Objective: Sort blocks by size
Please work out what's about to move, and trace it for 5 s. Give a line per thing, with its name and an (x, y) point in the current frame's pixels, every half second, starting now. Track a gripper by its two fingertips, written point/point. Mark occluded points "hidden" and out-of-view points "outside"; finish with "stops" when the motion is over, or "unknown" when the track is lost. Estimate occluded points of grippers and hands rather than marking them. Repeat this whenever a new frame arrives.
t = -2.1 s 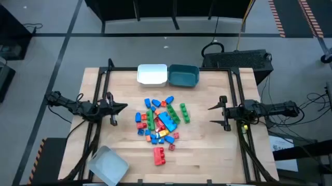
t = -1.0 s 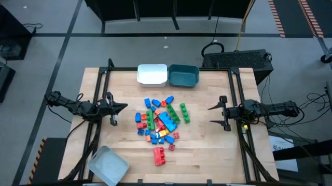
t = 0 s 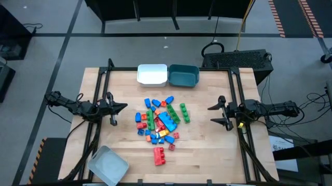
blue rounded block: (156, 103) (156, 103) (156, 103) (156, 103) (156, 103) (156, 103) (156, 103) (156, 103) (156, 103) (158, 101) (165, 92)
robot's left gripper: (128, 105)/(128, 105) (125, 101)/(125, 101) (133, 105)/(133, 110) (144, 99)/(147, 105) (143, 89)/(147, 94) (148, 96)/(151, 101) (148, 98)/(148, 104) (147, 96)/(147, 106) (148, 98)/(149, 108) (149, 99)/(149, 108) (148, 99)/(149, 103)
robot's right gripper: (210, 119)/(208, 109) (208, 112)/(208, 103) (208, 110)/(209, 101) (208, 110)/(209, 101) (208, 110)/(209, 101) (208, 110)/(208, 101) (206, 112)/(207, 102) stops

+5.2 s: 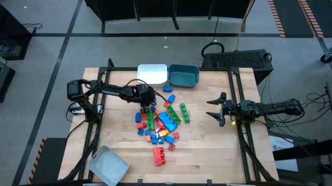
blue sloped block: hidden (178, 71) (179, 73) (182, 78) (184, 82) stops
long green block: (185, 113) (185, 113) (185, 113) (185, 113) (185, 113) (185, 113) (185, 113) (185, 113) (190, 104) (176, 66) (148, 107)
robot's left gripper: (149, 98)/(149, 101) (171, 76)/(173, 80) (177, 69)/(179, 72) (181, 76)/(181, 86) (190, 105)/(184, 113) (191, 106)/(184, 113) (189, 109)/(181, 115) (187, 110)/(182, 114) (191, 102)/(188, 105) (170, 69)/(171, 74) (142, 104)/(143, 109)

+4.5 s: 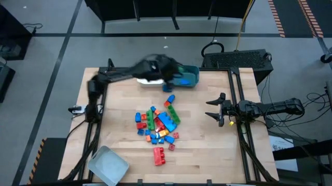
long green block: (176, 66) (148, 107) (127, 137) (116, 153) (112, 163) (111, 171) stops
robot's left gripper: (170, 69)/(171, 74) (142, 104)/(143, 109) (122, 139)/(124, 144) (108, 155)/(110, 160) (107, 163)/(110, 169) (117, 141)/(124, 149) (157, 138)/(153, 147) (158, 141)/(151, 147) (163, 146)/(155, 149) (171, 139)/(165, 144) (172, 140)/(166, 145)

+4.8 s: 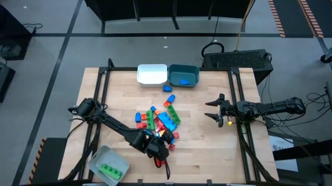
robot's left gripper: (173, 141)/(166, 146) (170, 137)/(162, 144) (165, 150)/(154, 155) (165, 152)/(153, 155) (166, 154)/(154, 158) (164, 155)/(155, 158) (164, 150)/(158, 152) (161, 149)/(161, 150) (166, 143)/(162, 146) (169, 144)/(160, 150) (167, 147)/(158, 152)

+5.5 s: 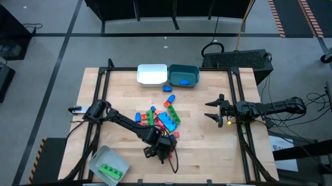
large red block: (164, 152) (165, 151) (164, 150) (147, 154) (131, 159) (114, 163) (115, 164) stops
robot's left gripper: (169, 149)/(160, 153) (167, 148)/(162, 150) (165, 148)/(165, 148) (158, 145)/(157, 146) (132, 157)/(132, 158) (111, 161)/(111, 161) (111, 160)/(112, 163) (128, 144)/(129, 150) (150, 128)/(153, 134) (146, 135)/(150, 140) (147, 140)/(151, 145)

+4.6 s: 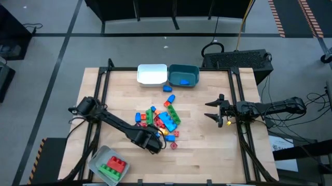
robot's left gripper: (146, 136)/(150, 140) (147, 140)/(150, 145) (149, 140)/(150, 143) (150, 100)/(152, 103) (146, 62)/(149, 63) (150, 74)/(152, 75) (152, 73)/(154, 75) (150, 68)/(155, 75) (169, 87)/(168, 96) (177, 106)/(172, 114) (177, 109)/(171, 115)

